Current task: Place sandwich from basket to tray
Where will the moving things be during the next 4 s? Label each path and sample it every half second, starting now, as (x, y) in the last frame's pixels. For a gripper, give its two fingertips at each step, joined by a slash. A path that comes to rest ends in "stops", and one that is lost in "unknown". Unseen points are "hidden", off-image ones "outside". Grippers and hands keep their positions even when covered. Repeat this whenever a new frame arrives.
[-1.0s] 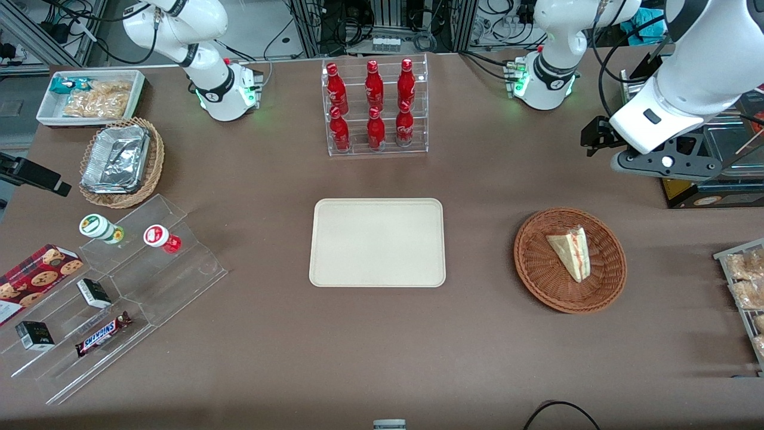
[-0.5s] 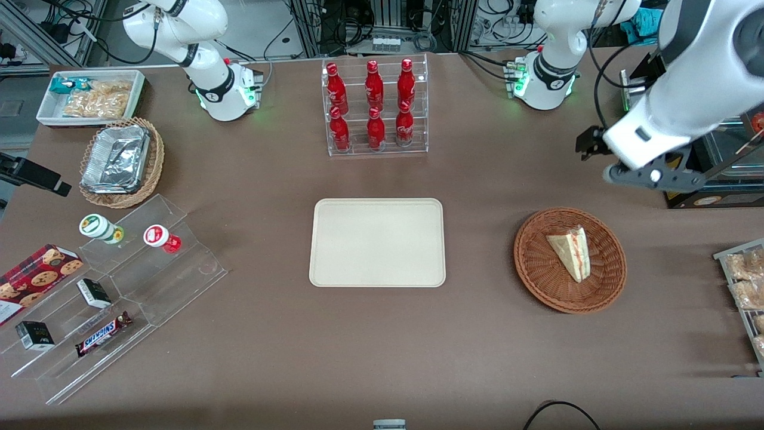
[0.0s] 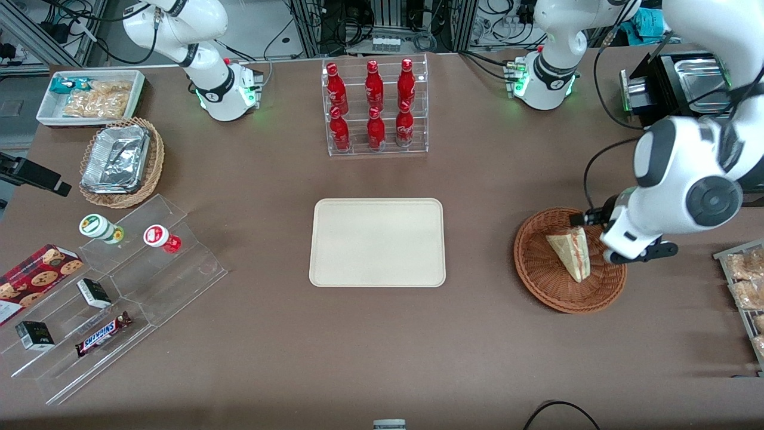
wrapped triangular sandwich: (571, 252) (571, 252) (571, 252) (570, 252) (549, 256) (488, 242) (426, 232) (406, 241) (406, 241)
robot gripper: (609, 259)/(640, 256) (609, 276)/(632, 263) (596, 277)/(617, 262) (590, 278)/(609, 263) (566, 273)/(585, 265) (492, 254)/(510, 252) (418, 244)/(435, 244) (401, 254)/(418, 254) (453, 235)/(482, 234)

